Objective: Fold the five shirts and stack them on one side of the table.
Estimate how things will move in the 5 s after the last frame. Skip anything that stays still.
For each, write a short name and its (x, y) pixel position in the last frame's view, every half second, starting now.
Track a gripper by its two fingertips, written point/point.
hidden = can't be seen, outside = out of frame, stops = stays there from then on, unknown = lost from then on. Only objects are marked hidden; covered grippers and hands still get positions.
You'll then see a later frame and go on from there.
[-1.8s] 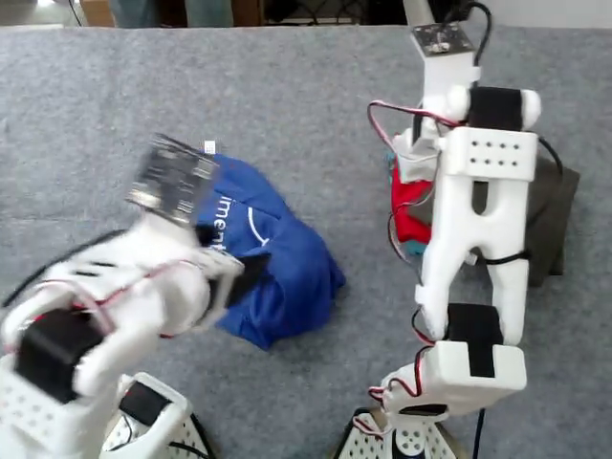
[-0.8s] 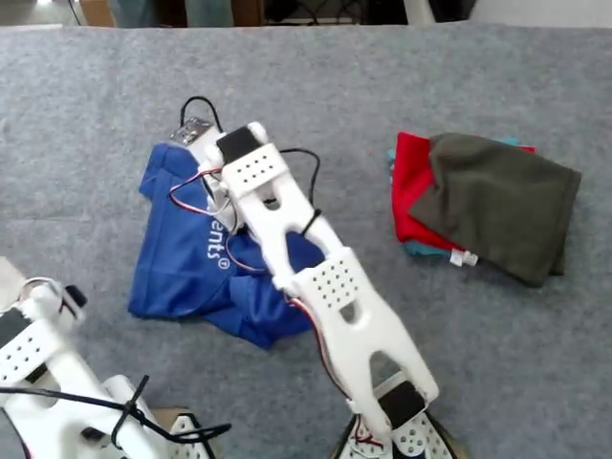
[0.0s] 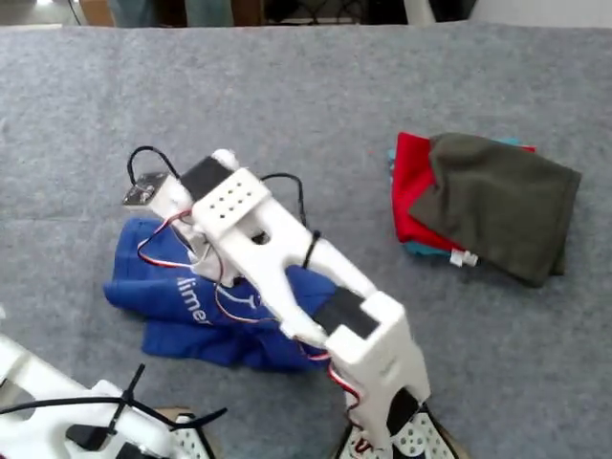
blue printed T-shirt: (229, 297) (229, 297) (229, 297) (229, 297) (229, 297) (229, 297) (229, 297) (229, 297) (229, 297) (227, 296) (208, 282)
left gripper: outside (53, 259)/(10, 263) (121, 198)/(75, 216) (140, 206)/(95, 225) (155, 213)/(112, 232) (157, 214)/(115, 232) (158, 215)/(118, 232) (159, 215)/(121, 232) (154, 216)/(130, 227) (142, 219)/(134, 223) (104, 206)/(96, 210)
right gripper: (216, 277)/(239, 268) (243, 215)/(275, 199) (300, 196)/(331, 177) (299, 193)/(330, 175) (298, 191)/(329, 174) (298, 191)/(329, 174) (298, 191)/(329, 174) (298, 191)/(329, 174) (298, 191)/(329, 174) (298, 191)/(329, 174) (290, 201)/(315, 188)

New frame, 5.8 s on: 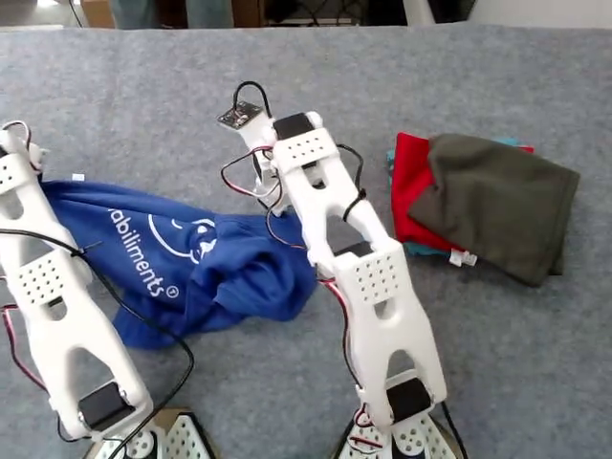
blue printed T-shirt: (178, 261) (177, 260) (176, 259) (182, 259) (186, 249) (166, 165) (152, 133) (145, 184) (148, 249) (151, 275) (151, 275)
left gripper: (43, 185)/(36, 188) (43, 182)/(36, 186) (44, 181)/(37, 185) (45, 181)/(38, 185) (39, 174)/(33, 178) (19, 153)/(12, 157) outside outside (10, 153)/(3, 157) outside outside
right gripper: (277, 216)/(293, 210) (248, 207)/(269, 198) (244, 236)/(261, 228) (289, 258)/(299, 252) (318, 228)/(326, 224) (269, 85)/(278, 80) (266, 59)/(275, 54) (244, 160)/(253, 154) (218, 272)/(229, 256) (214, 250)/(234, 220) (213, 206)/(239, 185)

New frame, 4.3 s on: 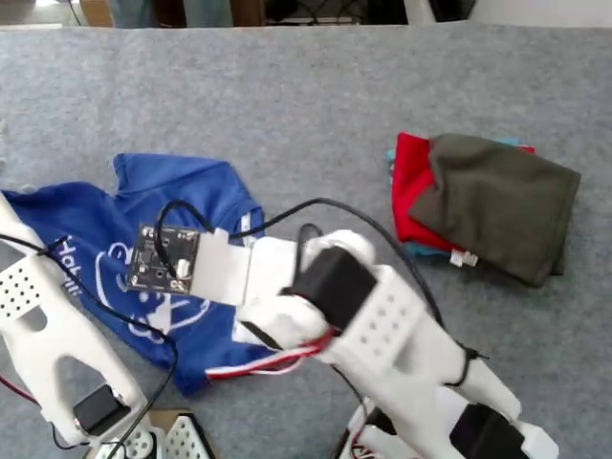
blue printed T-shirt: (151, 275) (151, 275) (152, 276) (153, 282) (147, 299) (148, 297) (148, 297) (148, 297) (148, 297) (148, 296) (154, 289)
right gripper: (218, 304)/(233, 273) (211, 199)/(236, 173) (218, 218)/(242, 204) (232, 255)/(242, 249) (221, 304)/(234, 296) (211, 240)/(236, 225) (215, 216)/(239, 202) (219, 191)/(243, 180) (206, 208)/(228, 196) (206, 216)/(216, 209) (209, 199)/(219, 193)

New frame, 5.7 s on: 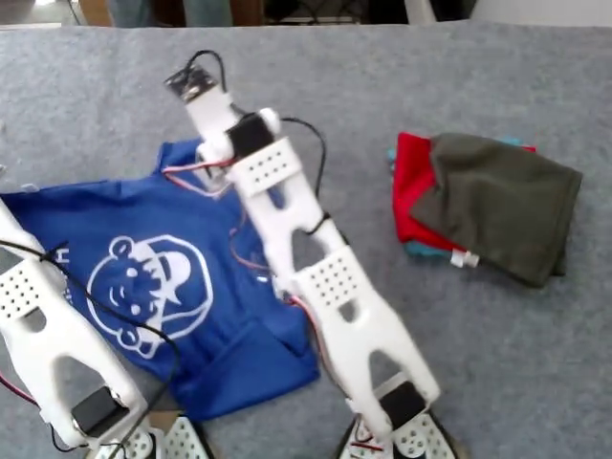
blue printed T-shirt: (163, 279) (161, 285) (160, 291) (159, 296) (159, 297) (159, 297) (157, 297) (156, 297) (156, 296) (156, 279) (165, 220)
right gripper: (214, 176)/(224, 170) (207, 210)/(220, 202) (201, 244)/(217, 234) (195, 245)/(217, 232) (203, 195)/(228, 180) (215, 188)/(238, 176) (215, 186)/(235, 176) (215, 188)/(226, 181) (218, 184)/(225, 179) (216, 155)/(224, 151) (241, 81)/(251, 76)

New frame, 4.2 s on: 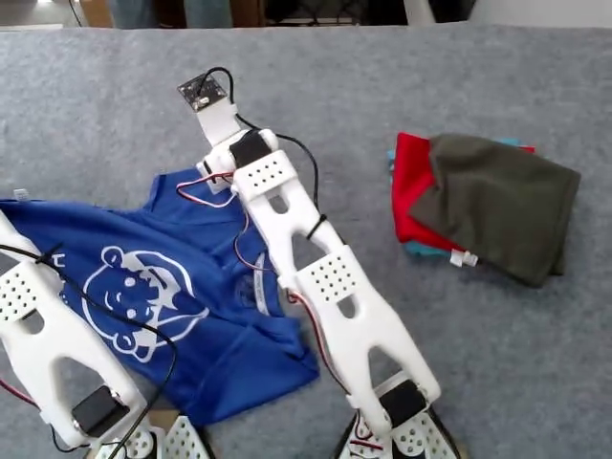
blue printed T-shirt: (157, 296) (156, 268) (174, 177) (220, 162) (260, 207) (284, 249) (264, 224) (295, 266) (242, 210) (212, 179) (217, 183)
left gripper: outside outside outside outside outside (4, 322)/(0, 329) (4, 324)/(0, 330) (7, 326)/(3, 331) (24, 205)/(18, 209) (40, 131)/(32, 135) (55, 128)/(47, 132)
right gripper: (219, 182)/(227, 177) (213, 138)/(222, 133) (270, 33)/(281, 28) (392, 3)/(409, 1) (473, 15)/(498, 13) (482, 39)/(506, 34) (439, 39)/(465, 35) (496, 99)/(522, 96) (373, 42)/(389, 38) (306, 11)/(316, 6) (323, 18)/(333, 13)

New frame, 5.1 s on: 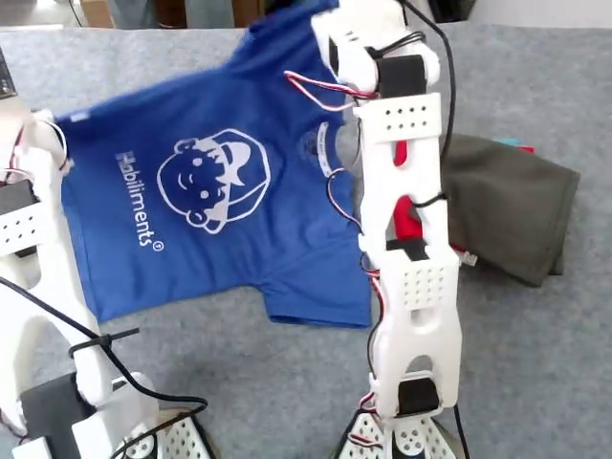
blue printed T-shirt: (218, 184) (228, 229) (228, 236) (228, 237) (227, 237) (226, 239) (225, 241) (224, 244) (224, 243) (226, 241) (228, 239)
left gripper: (57, 127)/(50, 131) (82, 201)/(76, 205) (101, 266)/(94, 270) (122, 291)/(114, 295) (123, 300)/(115, 304) (118, 304)/(107, 308) (125, 311)/(95, 317) (98, 289)/(60, 299) (86, 257)/(49, 268) (99, 230)/(64, 240) (109, 208)/(76, 218)
right gripper: (327, 19)/(337, 14) (331, 122)/(339, 118) (329, 182)/(338, 177) (345, 262)/(354, 257) (356, 290)/(364, 286) (355, 303)/(366, 297) (353, 313)/(374, 301) (351, 291)/(380, 273) (346, 247)/(377, 230) (338, 202)/(367, 191) (333, 166)/(360, 159)

